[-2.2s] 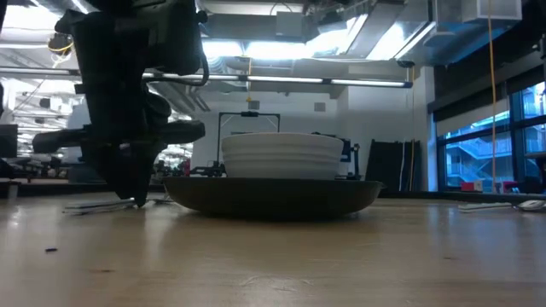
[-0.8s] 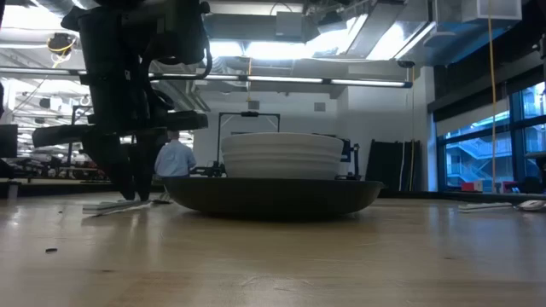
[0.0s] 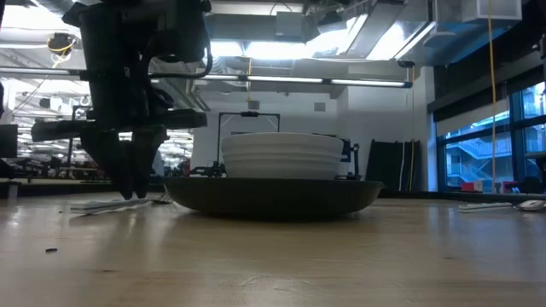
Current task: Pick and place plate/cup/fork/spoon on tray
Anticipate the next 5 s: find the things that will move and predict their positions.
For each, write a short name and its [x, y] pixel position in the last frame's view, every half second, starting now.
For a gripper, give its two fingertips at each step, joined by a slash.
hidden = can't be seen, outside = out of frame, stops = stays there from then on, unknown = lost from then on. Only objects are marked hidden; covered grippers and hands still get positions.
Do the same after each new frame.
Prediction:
robot's left gripper: [131, 200]/[141, 199] [155, 162]/[165, 161] [192, 24]/[198, 22] outside outside outside outside outside outside stops
robot's right gripper: outside outside [344, 1]/[344, 2] outside outside outside outside outside outside [429, 25]/[428, 28] [496, 111]/[493, 113]

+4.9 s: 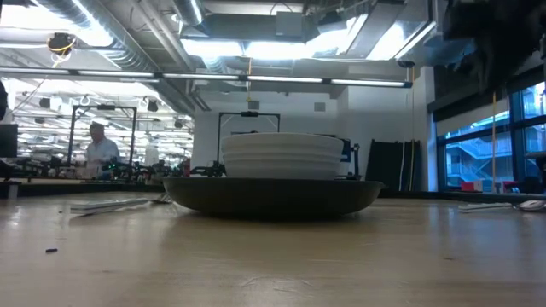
robot's right gripper: [487, 91]/[485, 93] [501, 124]/[498, 125] [495, 154]/[489, 155] [512, 155]/[497, 161] [506, 111]/[490, 121] [485, 78]/[472, 89] [440, 67]/[436, 81] [456, 147]/[458, 161] [456, 146]/[453, 158] [428, 32]/[422, 52] [491, 70]/[488, 85]

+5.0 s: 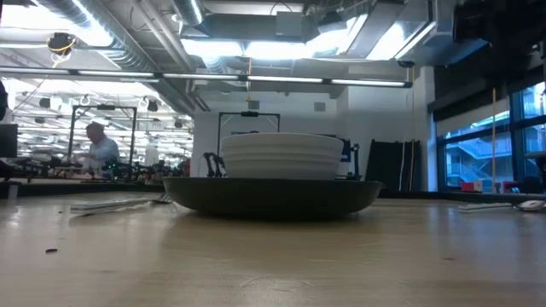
white-handled spoon: [503, 206] [503, 206] [503, 206] [503, 206] [503, 206] [503, 206] [503, 206] [503, 206] [492, 206] [469, 194] [425, 152]
robot's right gripper: [491, 70]/[488, 85] [522, 79]/[519, 94] [515, 122]/[506, 131] [489, 149]/[480, 156] [494, 191]/[486, 193] [482, 191]/[474, 191] [498, 211]/[488, 209] [490, 214]/[480, 212] [478, 214]/[475, 213] [469, 206]/[467, 206] [394, 150]/[394, 151]

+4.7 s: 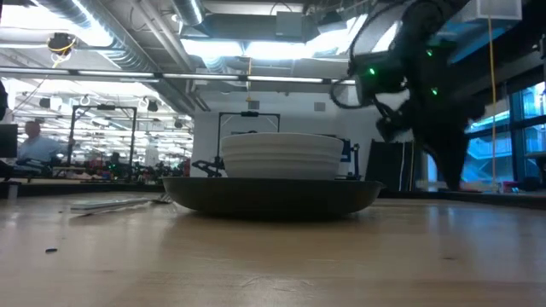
white-handled spoon: [458, 185] [397, 129] [311, 67] [287, 97] [263, 128] [265, 139] [262, 148] [258, 150] stops
white ribbed bowl: [282, 160] [282, 160] [282, 160] [282, 160] [282, 160] [291, 160] [302, 161] stops
robot's right gripper: [452, 191]/[451, 191] [357, 115]/[357, 116] [278, 28]/[278, 31] [248, 29]/[249, 32] [228, 87]/[230, 90] [249, 122]/[250, 123] [246, 135]/[249, 138] [232, 126]/[234, 129] [230, 123]/[235, 128] [258, 111]/[261, 116] [348, 136]/[348, 136]

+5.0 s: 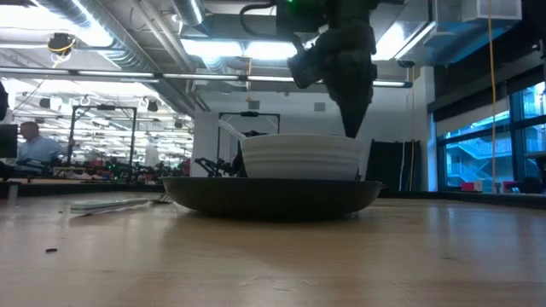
white-handled spoon: [256, 149] [253, 150] [251, 151] [236, 151] stops
white ribbed bowl: [301, 161] [296, 161] [290, 160] [272, 160] stops
robot's right gripper: [348, 136]/[348, 136] [367, 136]/[367, 136] [360, 159]/[360, 159] [337, 155]/[337, 155] [365, 116]/[365, 116] outside outside outside outside outside outside

